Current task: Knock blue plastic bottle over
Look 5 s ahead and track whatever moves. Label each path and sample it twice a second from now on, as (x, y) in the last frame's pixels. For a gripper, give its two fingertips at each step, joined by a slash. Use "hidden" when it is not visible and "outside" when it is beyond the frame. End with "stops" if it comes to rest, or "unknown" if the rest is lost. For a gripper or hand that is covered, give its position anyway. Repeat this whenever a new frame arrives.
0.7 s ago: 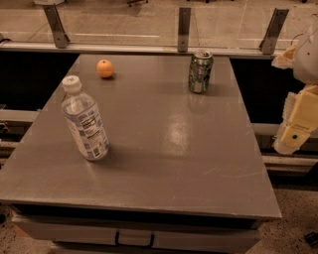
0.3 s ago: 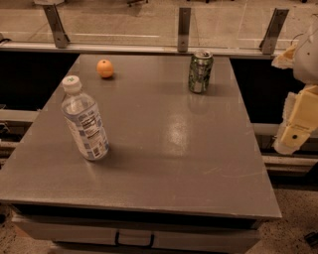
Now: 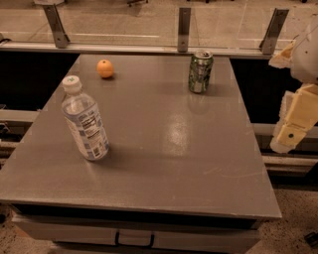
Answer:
clear plastic bottle with blue label: (85, 122) (85, 122) (85, 122) (85, 122) (85, 122) (85, 122) (85, 122) (85, 122) (91, 118) (109, 108) (133, 98)
robot gripper: (277, 147)/(270, 63) (187, 147)/(193, 70) (155, 147)/(164, 72) (151, 146)/(161, 71) (144, 147)/(155, 75) (131, 149)/(145, 82) (106, 148)/(122, 85) (80, 145)/(97, 89) (77, 135)/(91, 95) (95, 120)/(106, 92) (121, 111)/(131, 84)

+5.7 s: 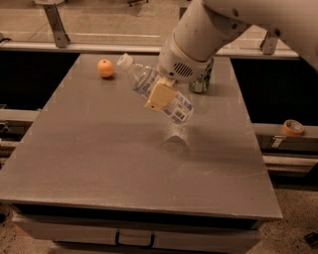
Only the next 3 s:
clear plastic bottle with blue label: (158, 91) (149, 105) (141, 116) (132, 122) (128, 119) (128, 120) (127, 122)
robot gripper: (149, 106)/(158, 81) (145, 121)/(150, 94) (139, 132)/(142, 103) (129, 142)/(134, 107) (126, 154)/(131, 93) (132, 152)/(137, 91) (147, 143)/(149, 81)

